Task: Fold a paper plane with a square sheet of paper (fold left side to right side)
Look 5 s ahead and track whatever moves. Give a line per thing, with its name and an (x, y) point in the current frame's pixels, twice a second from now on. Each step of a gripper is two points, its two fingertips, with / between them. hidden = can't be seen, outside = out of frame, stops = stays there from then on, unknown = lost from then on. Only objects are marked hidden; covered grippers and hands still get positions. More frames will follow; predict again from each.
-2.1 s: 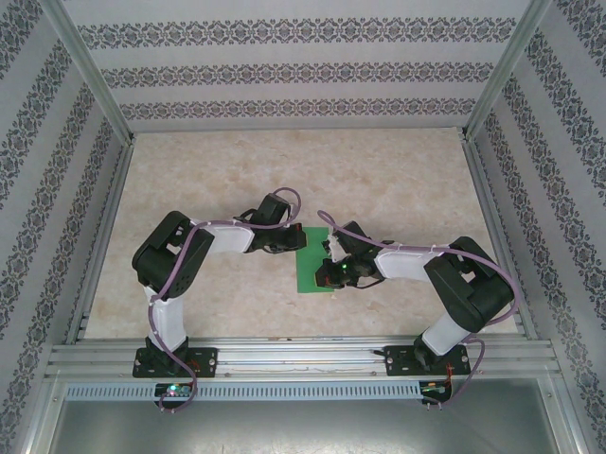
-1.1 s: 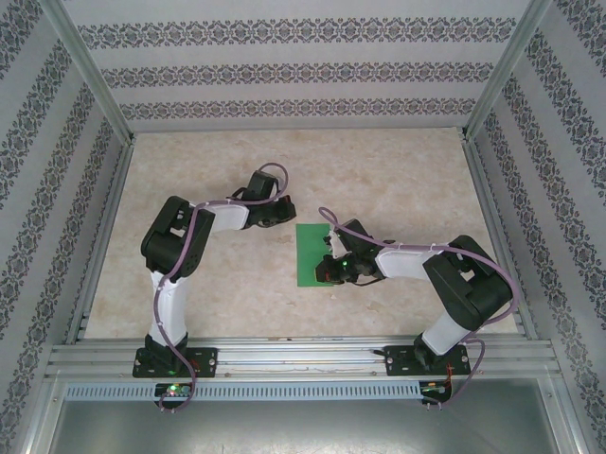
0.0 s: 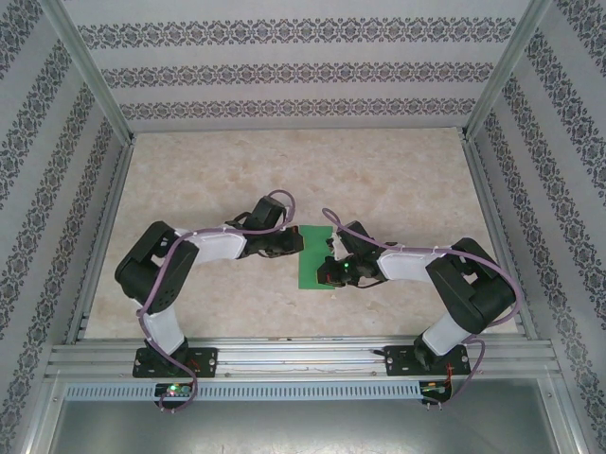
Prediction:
robot's left gripper: (303, 247)/(303, 247) (302, 253)/(303, 253) (301, 254)/(302, 254) (302, 254)/(302, 254) (302, 254)/(302, 254) (302, 255)/(302, 254) (302, 254)/(302, 254) (291, 244)/(299, 244) (319, 279)/(333, 290) (328, 275)/(342, 290) (328, 277)/(335, 285)
robot's right gripper: (319, 282)/(319, 282) (319, 282)/(324, 283) (333, 277)/(344, 281) (331, 282)/(340, 287) (327, 277)/(334, 281) (324, 256)/(330, 259) (329, 254)/(330, 254) stops

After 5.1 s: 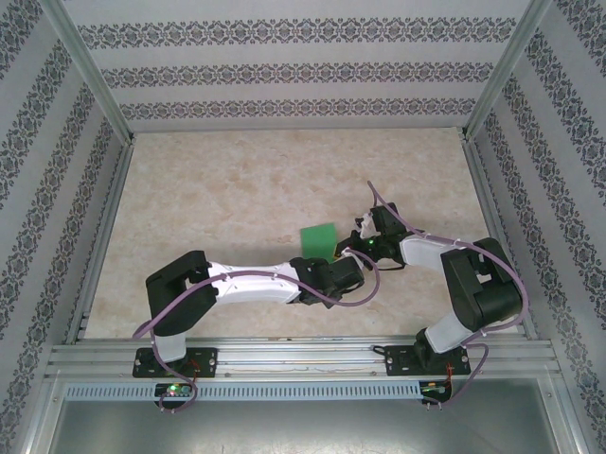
robot's left gripper: (329, 278)/(334, 284) (327, 282)/(327, 282) (320, 277)/(321, 277) (318, 277)/(318, 277) (318, 276)/(319, 276) (317, 273)/(317, 274) (314, 273)/(315, 273) (310, 273)/(310, 273) (307, 271)/(308, 271) stops
robot's right gripper: (333, 256)/(333, 257) (331, 249)/(336, 253) (352, 260)/(353, 260) (340, 291)/(340, 291) (330, 291)/(330, 291) (336, 291)/(336, 291) stops

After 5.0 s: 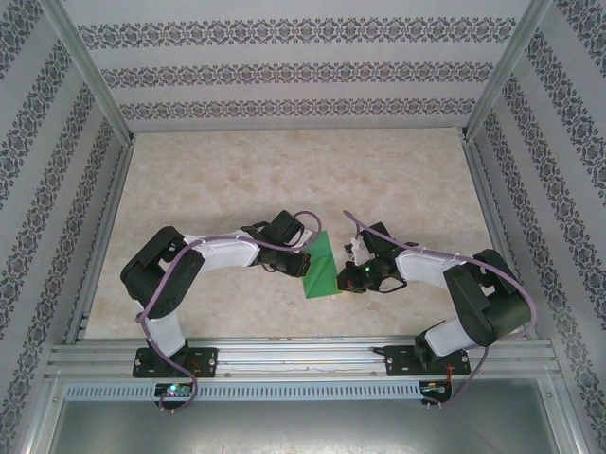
robot's left gripper: (305, 270)/(306, 270) (307, 270)/(307, 270) (308, 270)/(308, 270) (308, 270)/(308, 270) (308, 270)/(308, 270) (308, 269)/(308, 270) (307, 268)/(310, 270) (298, 234)/(309, 238) (290, 254)/(299, 256) (299, 269)/(301, 269) (313, 285)/(313, 285)
robot's right gripper: (337, 289)/(338, 289) (337, 289)/(337, 289) (329, 273)/(329, 273) (314, 271)/(315, 271) (314, 271)/(314, 271) (316, 273)/(316, 273) stops

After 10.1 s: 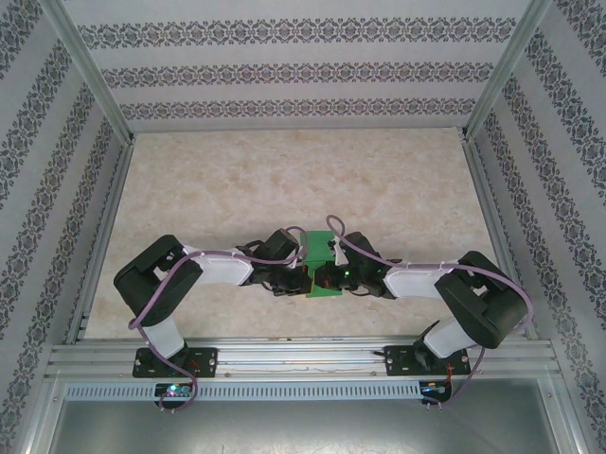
robot's left gripper: (310, 292)/(311, 292) (310, 292)/(311, 292) (310, 292)/(310, 292) (310, 292)/(310, 292) (310, 292)/(310, 292) (311, 292)/(311, 292) (312, 289)/(312, 289) (312, 289)/(312, 289) (312, 289)/(312, 289) (312, 288)/(312, 288) (322, 281)/(322, 281)
robot's right gripper: (314, 280)/(314, 280) (317, 281)/(317, 281) (325, 272)/(326, 272) (326, 264)/(327, 264) (316, 275)/(317, 275) (324, 268)/(324, 268) (333, 260)/(333, 260) (345, 246)/(345, 246) (324, 265)/(324, 265) stops

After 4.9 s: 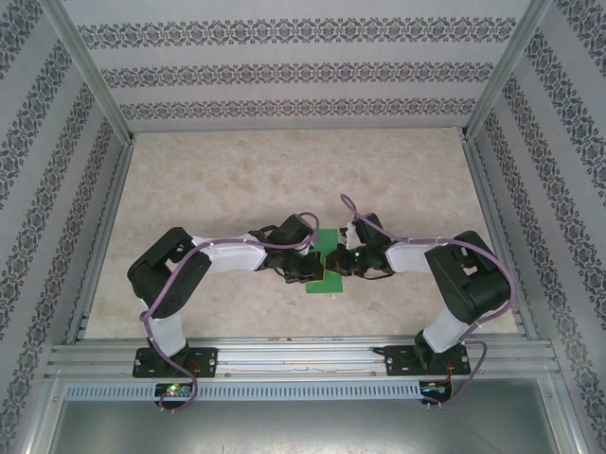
robot's left gripper: (322, 280)/(322, 280) (321, 281)/(321, 281) (318, 284)/(318, 284) (312, 291)/(312, 291) (308, 295)/(309, 295) (293, 279)/(301, 278) (301, 267)/(311, 265) (310, 265)/(311, 264) (308, 259)/(308, 259) (307, 261)/(307, 261) (299, 253)/(307, 252)
robot's right gripper: (325, 268)/(325, 268) (324, 268)/(324, 268) (323, 268)/(324, 268) (324, 268)/(324, 268) (324, 268)/(324, 268) (326, 245)/(334, 249) (356, 238)/(374, 252) (357, 247)/(370, 258) (330, 267)/(342, 273) (312, 265)/(320, 269) (313, 265)/(314, 265)

